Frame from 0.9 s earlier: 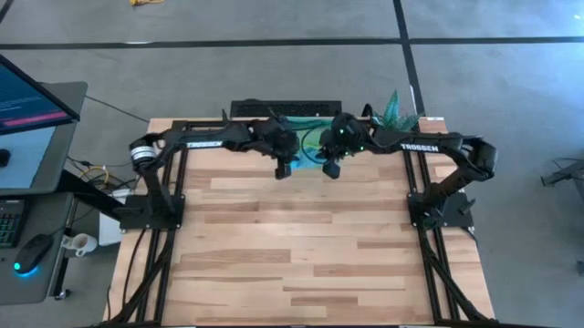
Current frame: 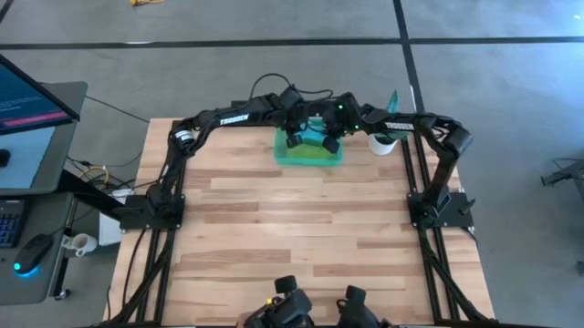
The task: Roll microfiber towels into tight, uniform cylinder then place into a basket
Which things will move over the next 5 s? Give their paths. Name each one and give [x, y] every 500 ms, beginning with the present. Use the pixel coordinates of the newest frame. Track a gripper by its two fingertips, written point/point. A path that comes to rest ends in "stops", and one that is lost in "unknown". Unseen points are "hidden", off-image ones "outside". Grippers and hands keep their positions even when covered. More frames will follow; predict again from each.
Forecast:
robot's left gripper: [300, 128]/[301, 129] [298, 126]/[299, 131] [300, 118]/[302, 124] [302, 129]/[303, 133] [303, 153]/[303, 156] [282, 188]/[282, 192] [244, 202]/[244, 206] [230, 209]/[229, 214] [229, 213]/[228, 217] [219, 201]/[218, 206] [223, 204]/[222, 209]
robot's right gripper: [321, 132]/[321, 131] [322, 135]/[323, 133] [324, 135]/[325, 133] [326, 134]/[332, 124] [332, 156]/[336, 145] [332, 192]/[332, 178] [353, 185]/[352, 169] [358, 196]/[356, 180] [356, 196]/[355, 182] [354, 189]/[356, 176] [356, 194]/[358, 182]

